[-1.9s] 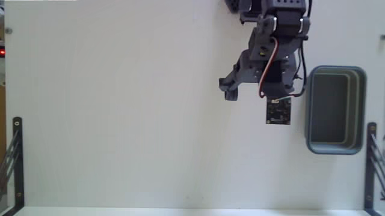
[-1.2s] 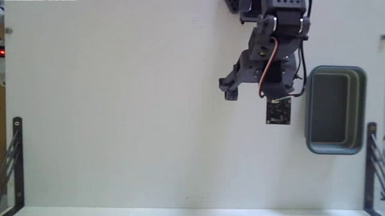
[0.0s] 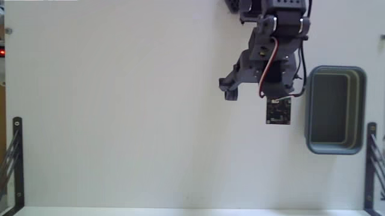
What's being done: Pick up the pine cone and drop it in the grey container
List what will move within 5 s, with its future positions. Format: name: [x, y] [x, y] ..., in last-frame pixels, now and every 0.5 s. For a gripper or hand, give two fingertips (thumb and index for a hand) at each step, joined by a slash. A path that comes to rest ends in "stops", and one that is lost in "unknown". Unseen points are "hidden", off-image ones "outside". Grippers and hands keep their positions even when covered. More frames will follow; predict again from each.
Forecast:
human hand: outside outside outside outside outside outside outside outside outside [302, 146]/[291, 163] [270, 149]/[263, 165]

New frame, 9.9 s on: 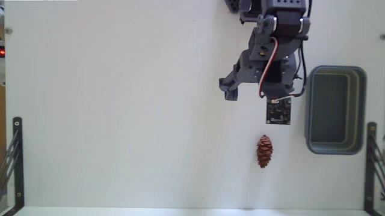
gripper: [260, 90]/[259, 42] [260, 90]/[259, 42] [270, 90]/[264, 41] [271, 90]/[264, 41] [274, 90]/[265, 41] [277, 89]/[267, 41] [277, 90]/[267, 41] [276, 106]/[267, 56] [276, 123]/[268, 73] [277, 139]/[269, 89] [277, 152]/[269, 103]

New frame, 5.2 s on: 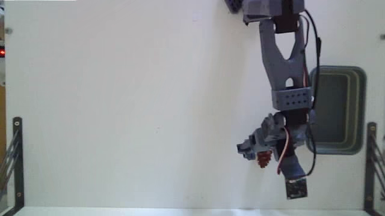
gripper: [278, 155]/[269, 105] [278, 159]/[270, 109] [278, 163]/[270, 113] [279, 163]/[270, 113] [278, 163]/[270, 113] [278, 163]/[269, 114] stops

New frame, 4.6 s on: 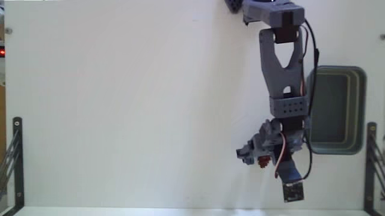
gripper: [276, 161]/[268, 112] [276, 160]/[268, 112] [276, 160]/[267, 112] [275, 159]/[267, 112] [275, 159]/[267, 113] [275, 159]/[268, 116] [275, 160]/[268, 118] [275, 160]/[268, 120] [275, 160]/[268, 123] [274, 160]/[268, 126] [274, 160]/[269, 128]

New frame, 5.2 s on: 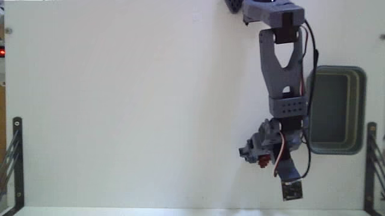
brown pine cone: [265, 151] [265, 151] [265, 151] [265, 151] [265, 151] [266, 152] [266, 152] [266, 152] [267, 152] [269, 155] [272, 159]
gripper: [274, 160]/[269, 129] [274, 160]/[269, 132] [274, 160]/[270, 135] [274, 161]/[270, 137] [274, 161]/[270, 140] [274, 161]/[271, 143] [274, 161]/[271, 145] [274, 161]/[271, 145] [274, 160]/[272, 145] [279, 165]/[276, 149] [283, 169]/[280, 151]

